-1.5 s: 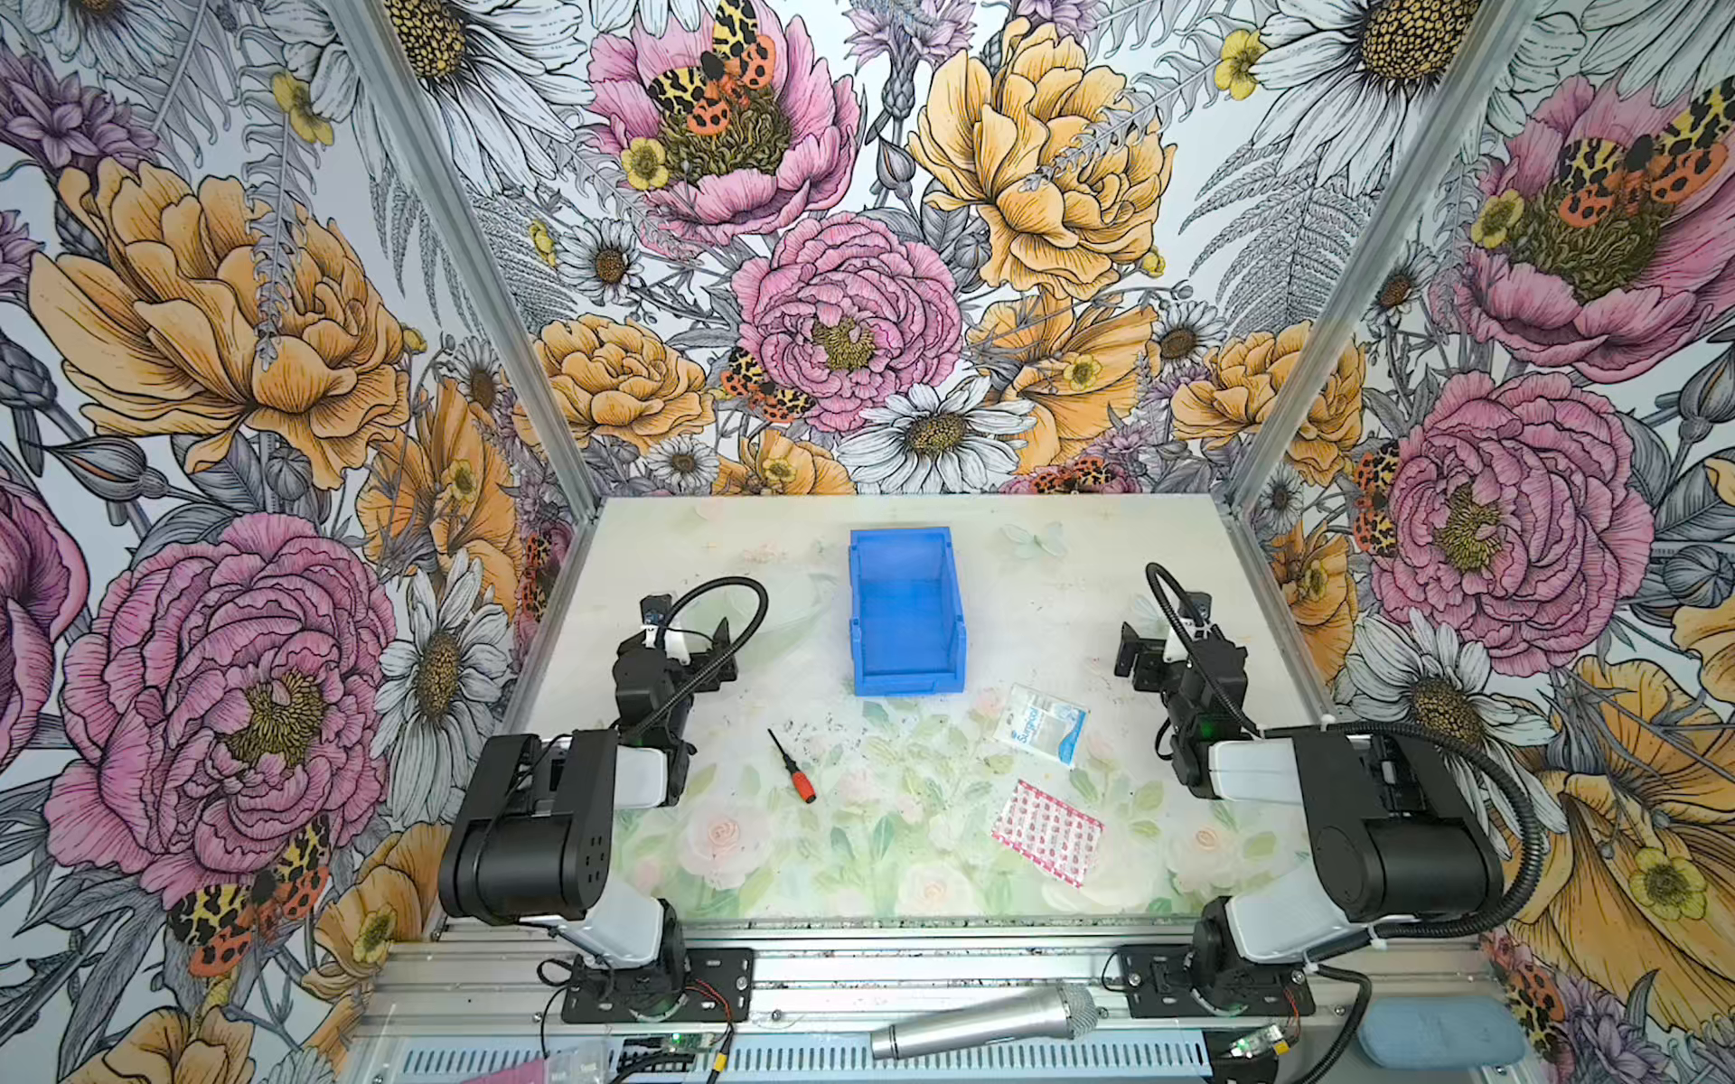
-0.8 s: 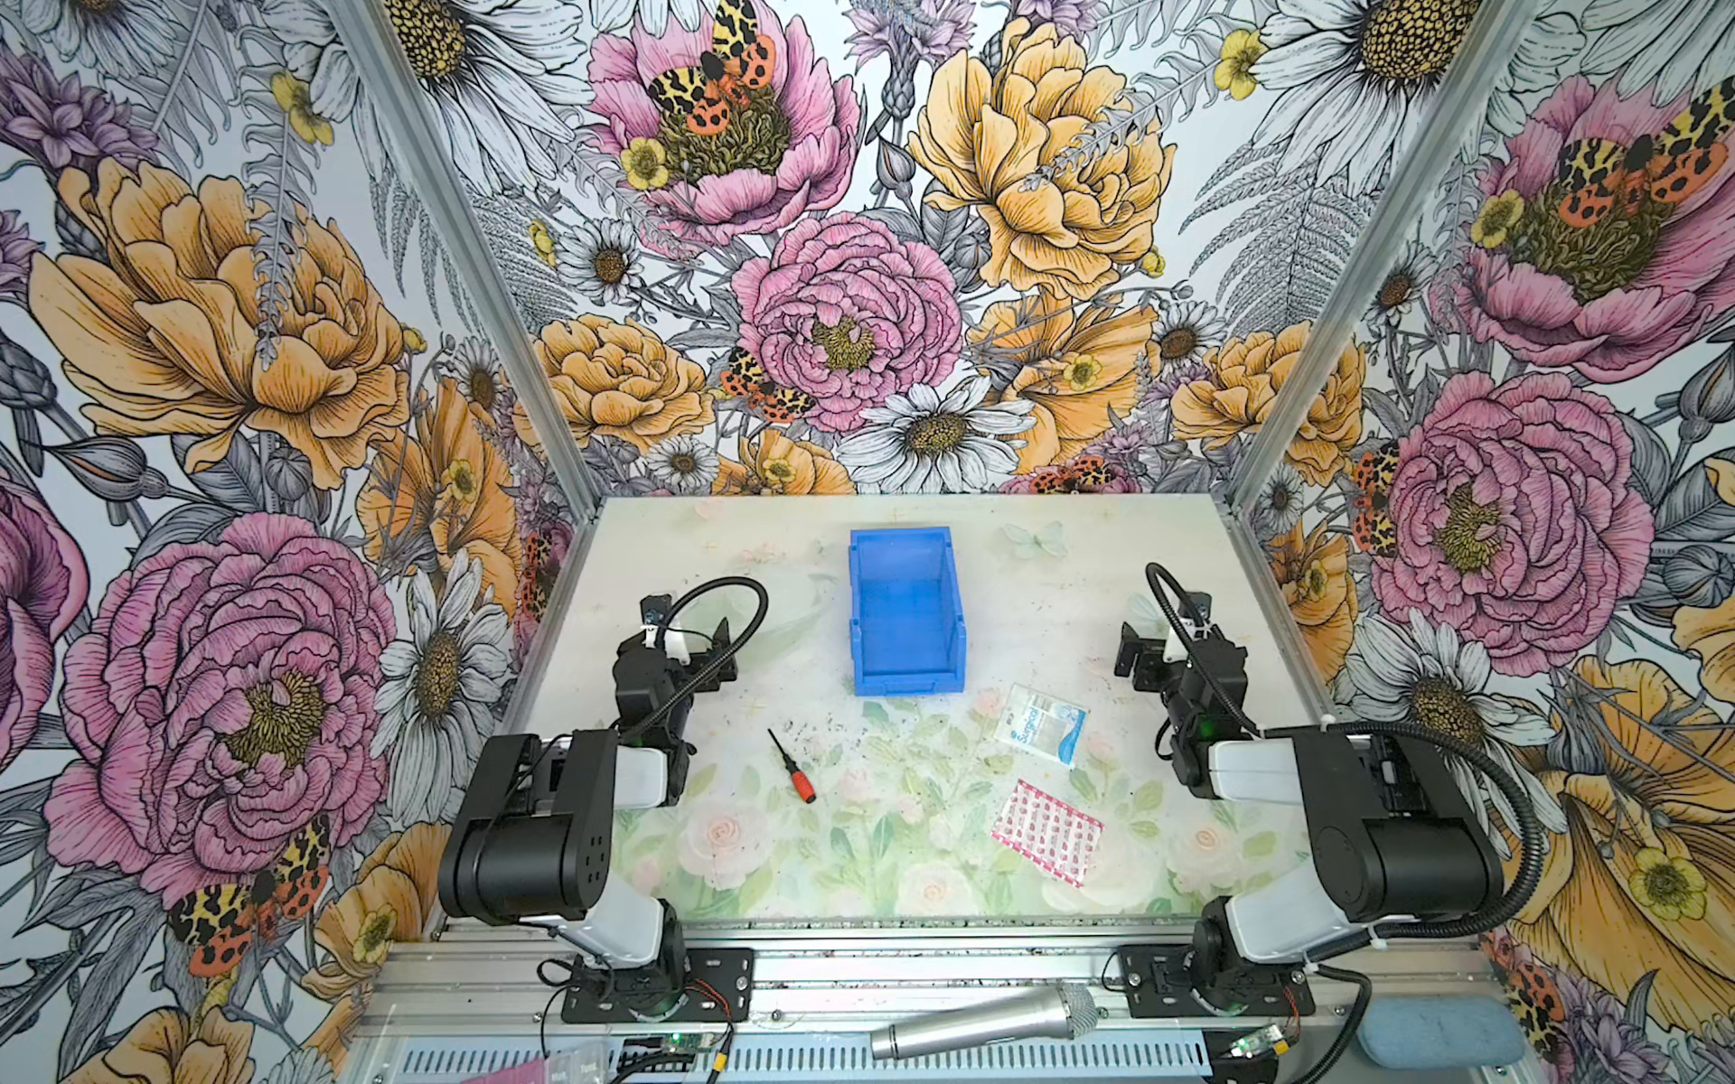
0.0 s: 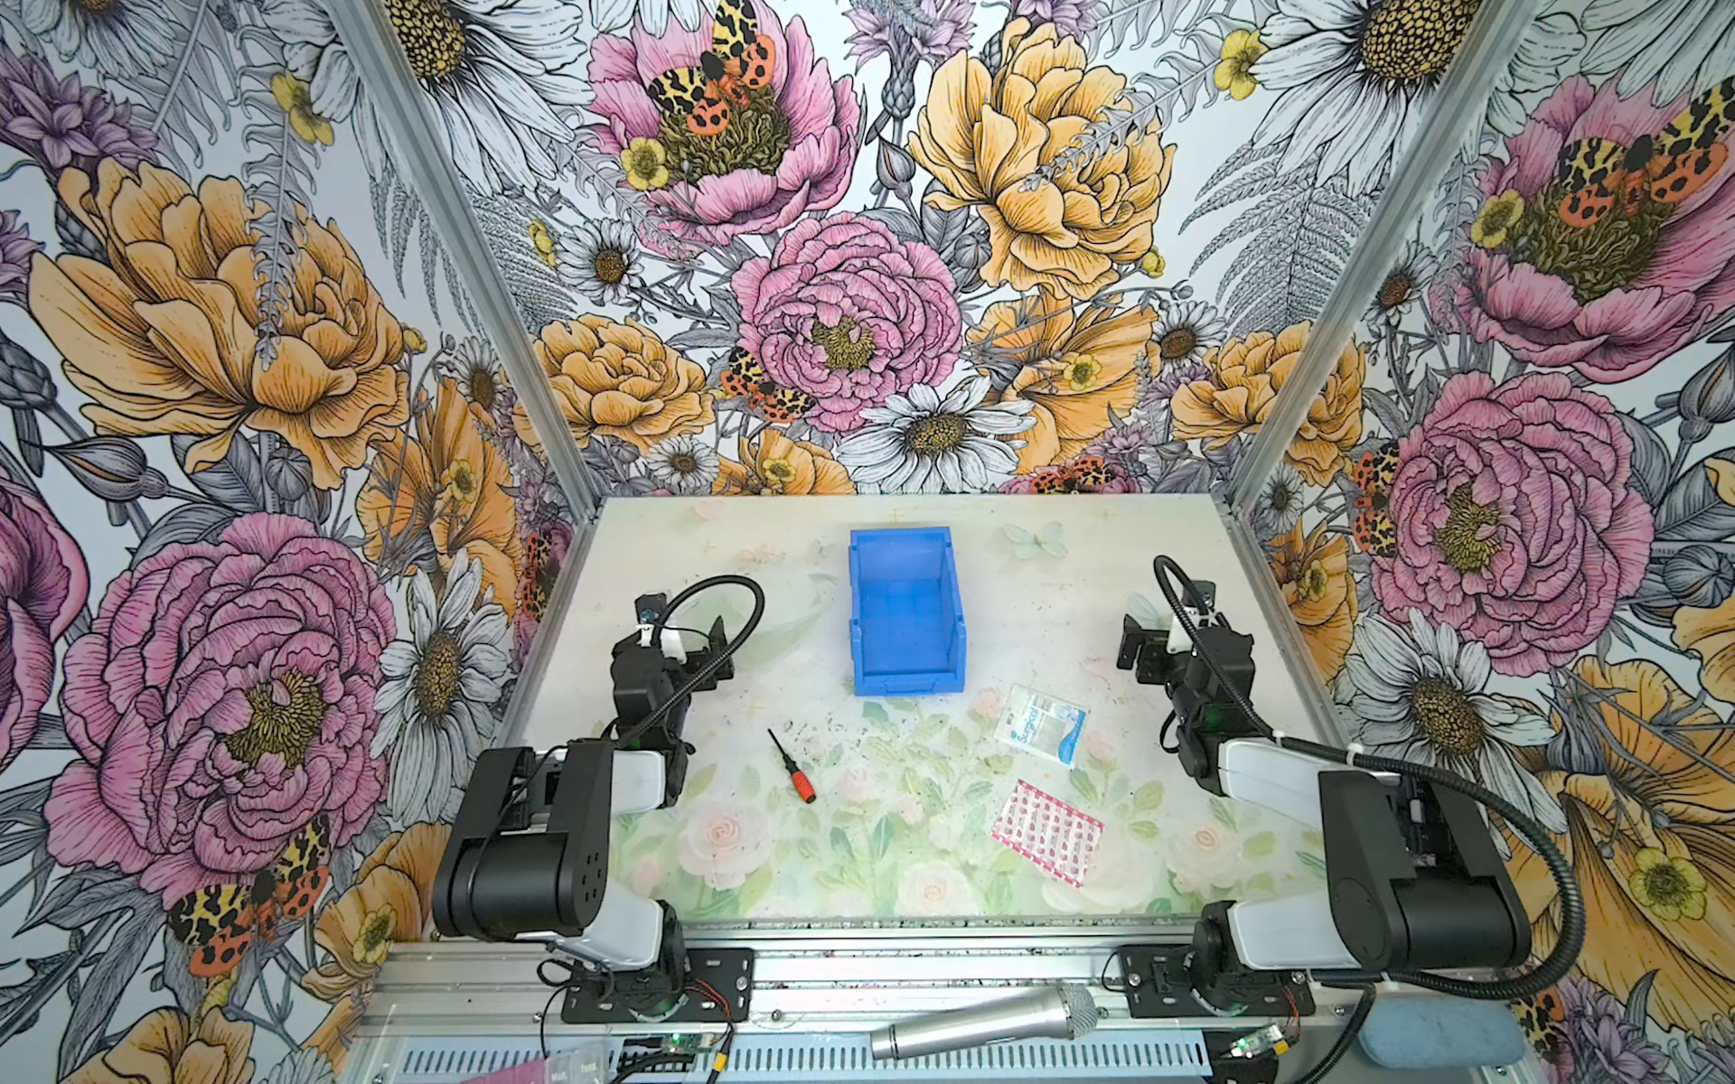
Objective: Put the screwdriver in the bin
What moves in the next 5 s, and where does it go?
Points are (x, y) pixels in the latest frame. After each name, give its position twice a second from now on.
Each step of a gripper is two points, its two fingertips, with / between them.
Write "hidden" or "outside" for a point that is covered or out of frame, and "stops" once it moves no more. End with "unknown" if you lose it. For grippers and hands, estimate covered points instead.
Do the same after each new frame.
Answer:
left gripper: (672, 623)/(724, 623) (685, 622)/(731, 627) (698, 621)/(738, 630) (738, 656)/(772, 670) (768, 707)/(802, 713) (774, 757)/(812, 749) (784, 786)/(818, 773) (793, 783)/(811, 775) (801, 760)/(818, 752) (844, 671)/(860, 666) (894, 621)/(910, 615)
right gripper: (1120, 664)/(1128, 618) (1093, 663)/(1099, 617) (1066, 662)/(1070, 616) (1022, 693)/(1011, 647) (995, 716)/(976, 671) (990, 723)/(969, 679) (990, 723)/(968, 680) (994, 719)/(970, 675) (995, 716)/(971, 672) (1002, 684)/(983, 638) (1020, 667)/(1004, 624)

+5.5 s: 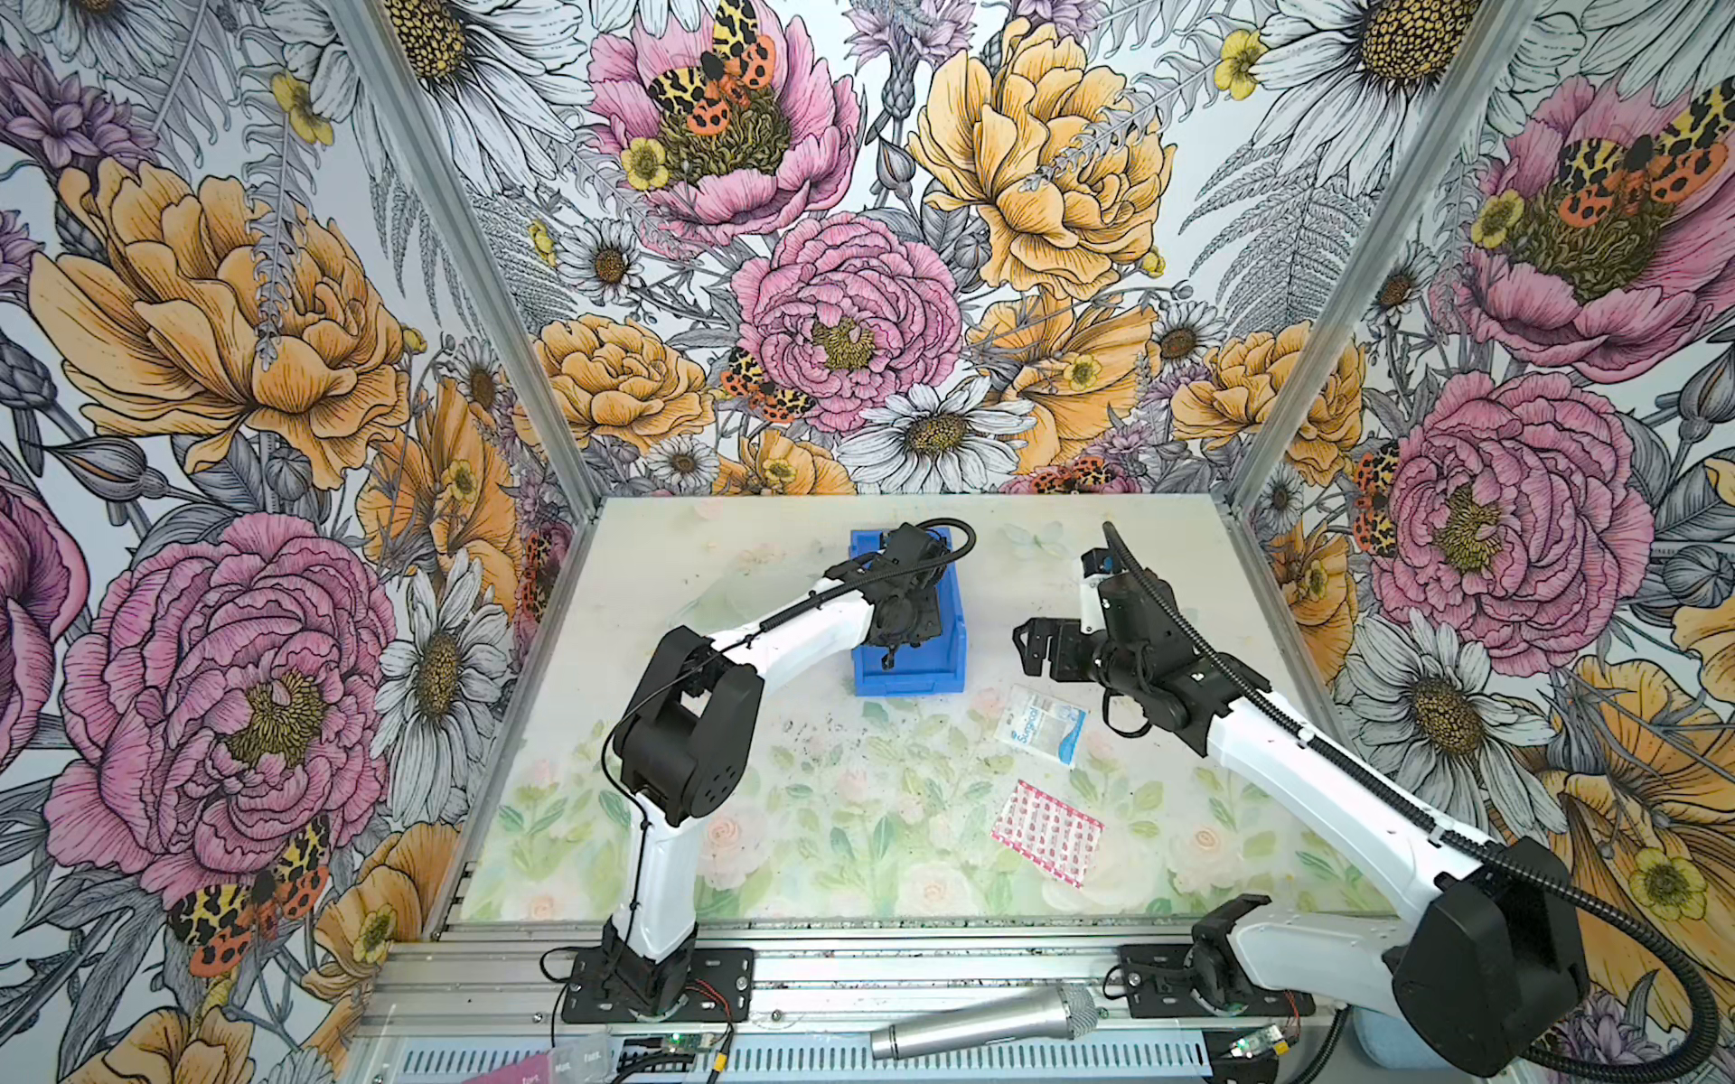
left gripper: (919, 621)/(935, 615) (922, 623)/(938, 618) (924, 626)/(941, 621) (917, 629)/(946, 621) (916, 620)/(950, 614) (916, 631)/(951, 630) (808, 634)/(843, 642) (684, 697)/(736, 705) (659, 669)/(713, 675) (667, 643)/(719, 646) (672, 625)/(724, 625)
right gripper: (1027, 672)/(1017, 631) (1032, 674)/(1022, 631) (1038, 673)/(1030, 630) (1056, 662)/(1053, 619) (1065, 664)/(1059, 618) (1070, 672)/(1062, 626) (1101, 675)/(1108, 629) (1156, 720)/(1172, 677) (1160, 734)/(1174, 691) (1149, 697)/(1164, 652) (1138, 671)/(1150, 625)

